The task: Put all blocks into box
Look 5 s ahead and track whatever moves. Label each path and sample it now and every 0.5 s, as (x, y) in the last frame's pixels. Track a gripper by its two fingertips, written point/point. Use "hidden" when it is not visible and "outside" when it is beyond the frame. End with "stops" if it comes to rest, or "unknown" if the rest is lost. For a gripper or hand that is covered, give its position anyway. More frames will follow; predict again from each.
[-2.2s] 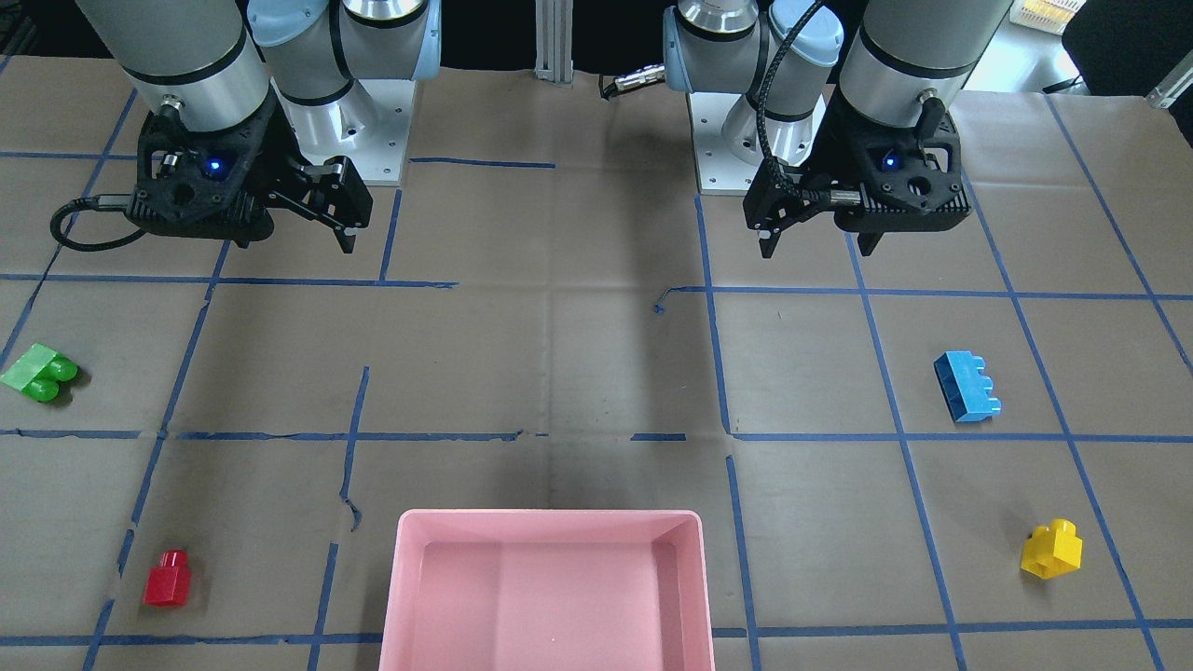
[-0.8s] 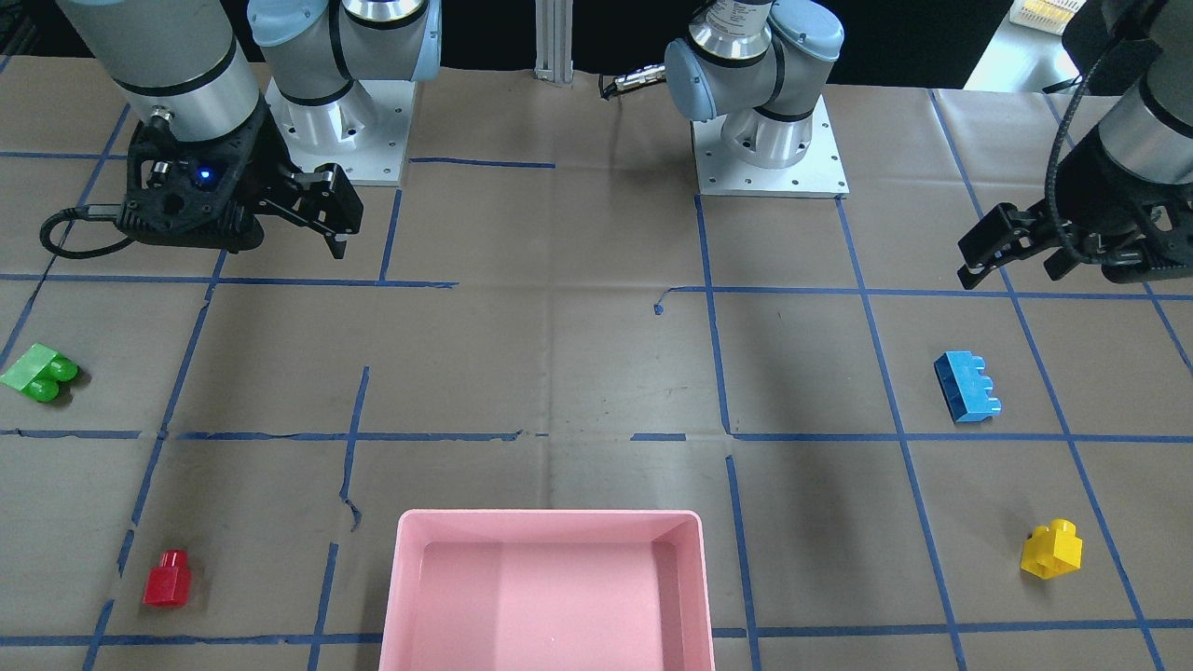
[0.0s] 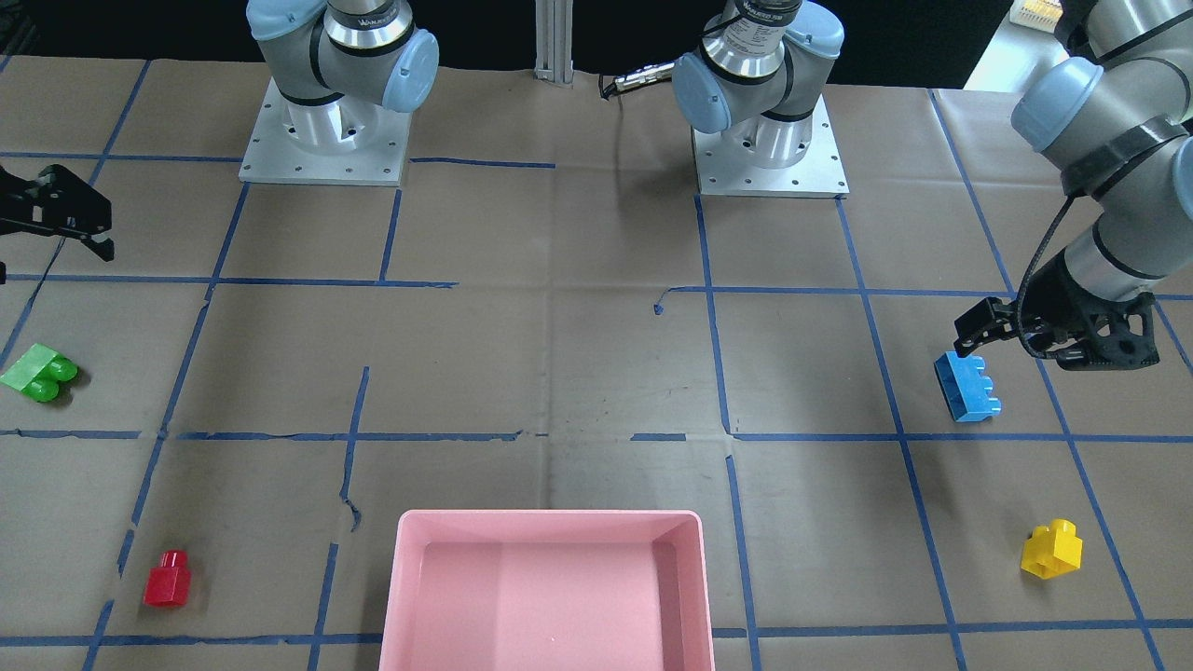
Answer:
blue block: (966, 386) (966, 386) (966, 386) (965, 385) (963, 384) (962, 386) (953, 401) (939, 422) (846, 486) (748, 555) (650, 623)
green block: (39, 373) (39, 373) (39, 373) (39, 373) (39, 373) (39, 373) (39, 373) (39, 373) (29, 391) (19, 411) (9, 430)
robot's left gripper: (1026, 350)/(959, 351) (998, 358)/(945, 362) (996, 371)/(947, 376) (992, 379)/(944, 384) (983, 383)/(942, 387) (963, 389)/(956, 390) (947, 403)/(942, 403) (922, 443)/(916, 444) (806, 503)/(799, 505) (670, 573)/(662, 574) (674, 588)/(621, 594)
robot's right gripper: (111, 257)/(12, 278) (50, 277)/outside (30, 308)/outside (50, 355)/outside (70, 374)/(8, 425) (75, 361)/(18, 411) (80, 352)/(26, 403) (71, 346)/(22, 395) (63, 354)/(26, 392) (44, 373)/outside (35, 414)/outside

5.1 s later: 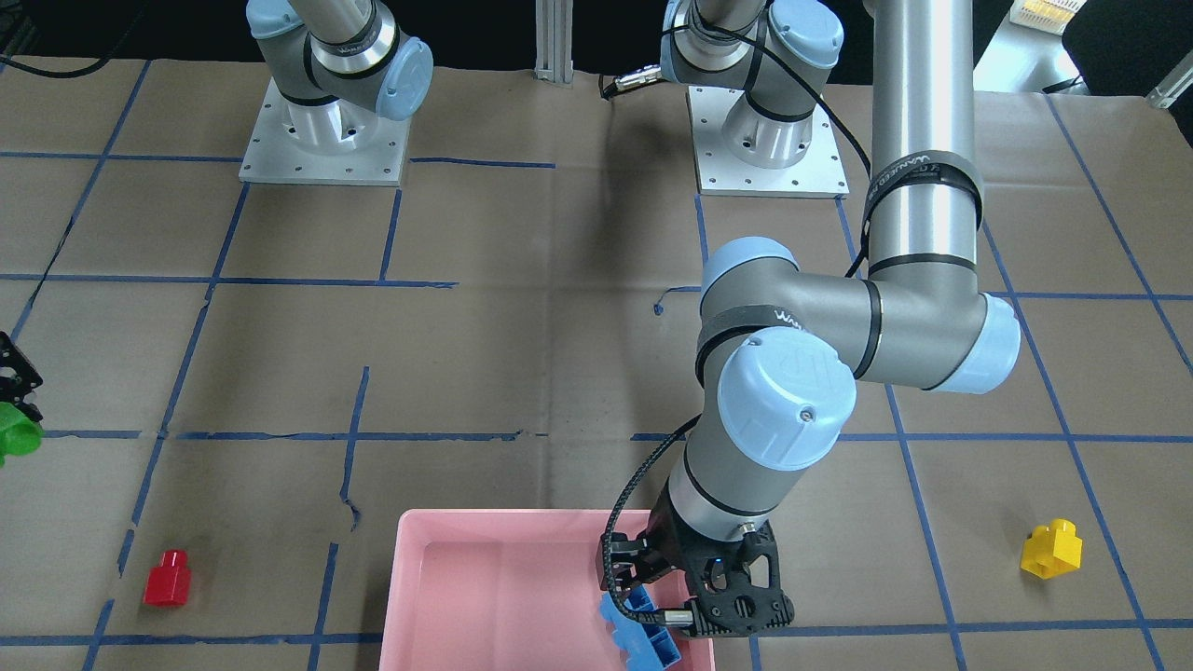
green block: (8, 432) (118, 487) (235, 534) (363, 565) (492, 597) (502, 610) (507, 621) stops
yellow block: (1051, 548) hidden hidden hidden (1051, 548) (1051, 547) (1050, 547) (1000, 550) (813, 567) (672, 592) (585, 616)
robot's left gripper: (682, 588)/(625, 594) (865, 596)/(777, 600) (1048, 574)/(960, 563) (1121, 546)/(1039, 521) (1097, 552)/(1021, 526) (1073, 556)/(1009, 533) (1060, 557)/(1033, 549) (1011, 555)/(982, 553) (825, 558)/(794, 561) (670, 586)/(637, 585) (692, 569)/(611, 566)
robot's right gripper: (38, 419)/outside (119, 465)/(43, 499) (303, 522)/(229, 549) (477, 564)/(412, 580) (513, 571)/(437, 586) (498, 568)/(409, 584) (350, 557)/(251, 569) (199, 549)/(108, 558) (196, 558)/(116, 563) (204, 558)/(130, 563) (191, 561)/(144, 564)

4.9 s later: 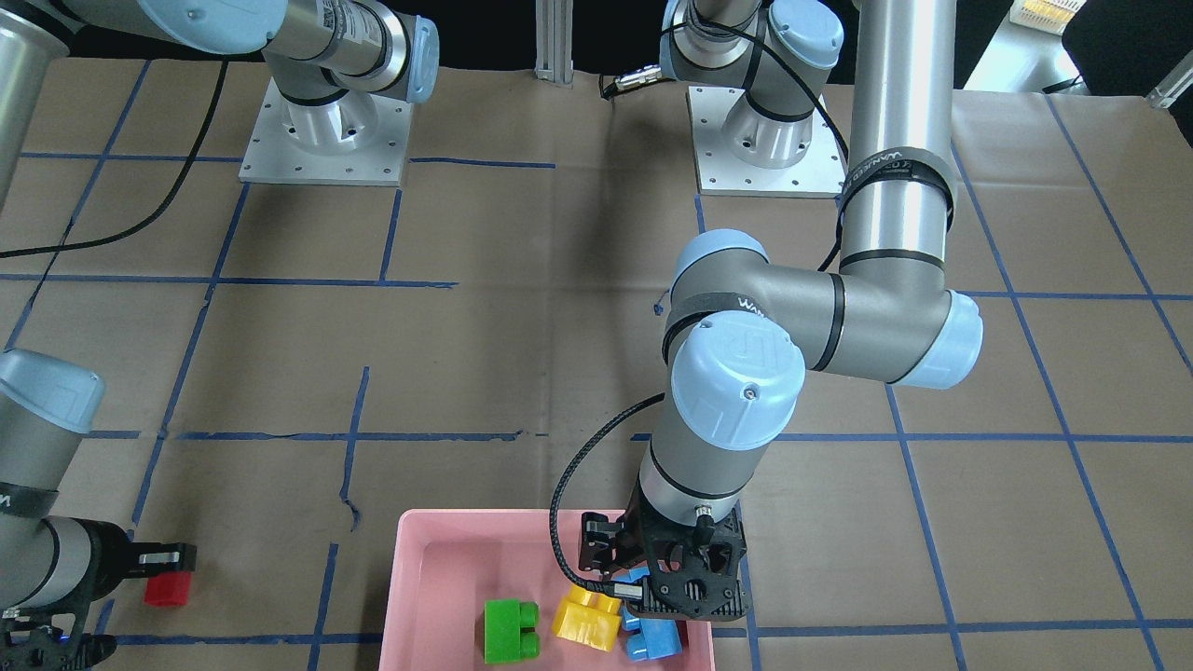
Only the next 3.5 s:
red block: (168, 580) (143, 600) (152, 623) (178, 646) (357, 621) (485, 595) (471, 571) (466, 561)
robot's left gripper: (678, 581)/(611, 579) (748, 504)/(660, 504) (813, 386)/(720, 386) (856, 318)/(765, 322) (855, 324)/(764, 328) (855, 311)/(765, 314) (859, 297)/(768, 301) (861, 285)/(769, 289)
robot's right gripper: (197, 559)/(137, 563) (170, 576)/(140, 578) (154, 611)/(119, 614) (331, 608)/(294, 611) (477, 579)/(434, 580) (498, 572)/(413, 574) (428, 518)/(336, 521) (352, 394)/(255, 398)

